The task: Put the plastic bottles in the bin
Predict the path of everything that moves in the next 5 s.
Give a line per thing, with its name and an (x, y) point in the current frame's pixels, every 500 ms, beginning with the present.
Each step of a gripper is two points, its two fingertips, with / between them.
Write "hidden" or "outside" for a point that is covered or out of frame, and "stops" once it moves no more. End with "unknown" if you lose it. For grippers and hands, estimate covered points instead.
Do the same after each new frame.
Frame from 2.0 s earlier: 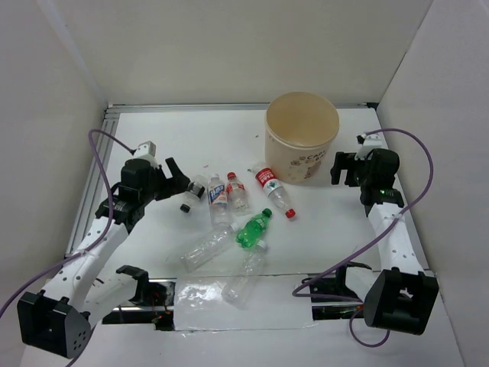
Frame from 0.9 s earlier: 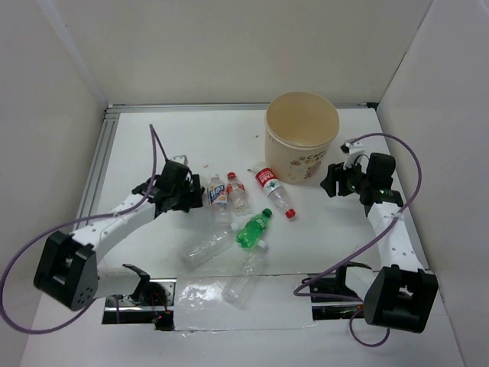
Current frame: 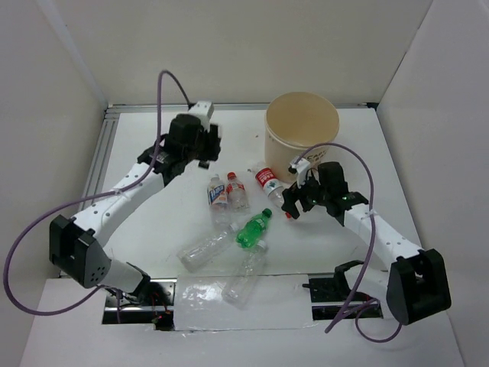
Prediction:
small clear bottle with black cap and label: (210, 146) (287, 94) hidden (295, 143) (295, 143) (295, 143) (295, 143) (295, 143) (295, 143) (295, 143) hidden
large bottle with red label and red cap: (273, 189) (273, 189) (272, 189) (261, 186) (259, 156) (291, 105) (293, 113) (292, 139) stops
clear unlabeled bottle with white cap: (206, 247) (206, 247) (206, 247) (206, 247) (206, 247) (206, 247) (208, 248) (215, 236) (279, 120) (302, 98) (309, 133)
bottle with blue, white and orange label: (219, 201) (219, 201) (219, 201) (218, 201) (215, 202) (211, 201) stops
robot's left gripper: (207, 146)/(220, 148) (287, 93)/(300, 97) (281, 111)/(304, 117) (211, 189)/(234, 198) (204, 224)/(227, 235) (196, 238)/(220, 248) (200, 246)/(217, 254) (213, 234)/(227, 241) (270, 132)/(285, 138) (300, 93)/(315, 96) (257, 125)/(281, 131)
robot's right gripper: (282, 207)/(297, 192) (282, 203)/(301, 188) (275, 211)/(293, 195) (277, 214)/(283, 206) (276, 181)/(280, 170) (309, 132)/(318, 123) (306, 133)/(321, 118) (315, 123)/(334, 105) (295, 194)/(297, 170) (288, 235)/(284, 206) (269, 243)/(258, 218)

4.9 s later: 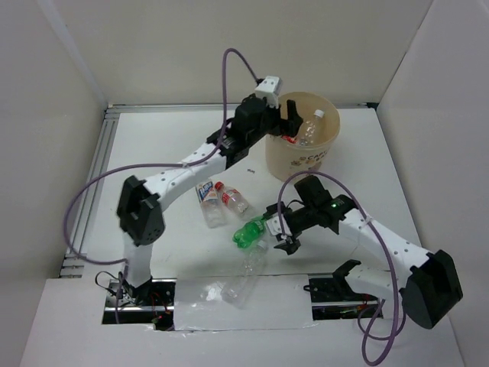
green bottle: (252, 230) (251, 231) (249, 232) (261, 164) (296, 115) hidden hidden hidden hidden hidden hidden
bottle with blue, white and orange label: (209, 201) (209, 201) (209, 201) (209, 201) (210, 198) (216, 175) (270, 109) (293, 117) (300, 136) stops
clear unlabeled bottle with white cap: (244, 275) (244, 275) (244, 275) (244, 275) (244, 275) (244, 275) (244, 275) (244, 275) (244, 275) (252, 253) (289, 154)
robot's left gripper: (277, 113)/(301, 119) (191, 184)/(216, 183) (192, 198)/(215, 193) (196, 199)/(219, 194) (198, 203)/(219, 199) (201, 201)/(215, 200) (255, 114)/(268, 116) (290, 117)/(312, 122) (209, 157)/(232, 157) (196, 193)/(219, 189) (202, 194)/(222, 186)
robot's right gripper: (273, 246)/(262, 220) (267, 239)/(257, 218) (266, 236)/(260, 224) (276, 168)/(279, 154) (299, 135)/(313, 110) (295, 153)/(302, 130) (286, 224)/(284, 200) (280, 239)/(272, 210) (262, 270)/(244, 248) (257, 260)/(249, 250) (289, 165)/(291, 150)

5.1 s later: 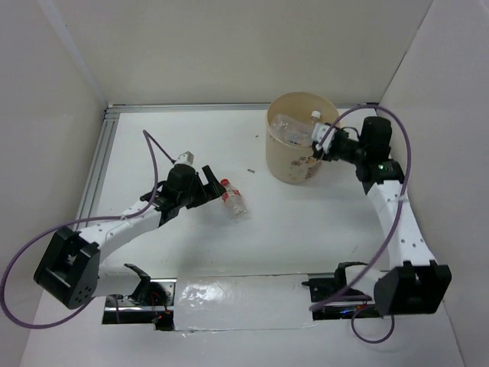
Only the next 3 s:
clear unlabeled bottle with white cap: (298, 132) (298, 112) (307, 111) stops
small cola bottle with red cap: (235, 200) (235, 200) (239, 191) (269, 143) (292, 134) (313, 126) (314, 128)
robot's left gripper: (205, 197)/(225, 189) (218, 201)/(239, 194) (235, 200)/(242, 198) (268, 135)/(278, 136) (289, 118)/(310, 119) (278, 119)/(301, 122) (209, 177)/(233, 181)
robot's right gripper: (308, 145)/(313, 131) (305, 129)/(317, 103) (320, 136)/(336, 108) (320, 183)/(320, 182) (311, 213)/(320, 191) (312, 206)/(324, 189) (319, 190)/(337, 182)

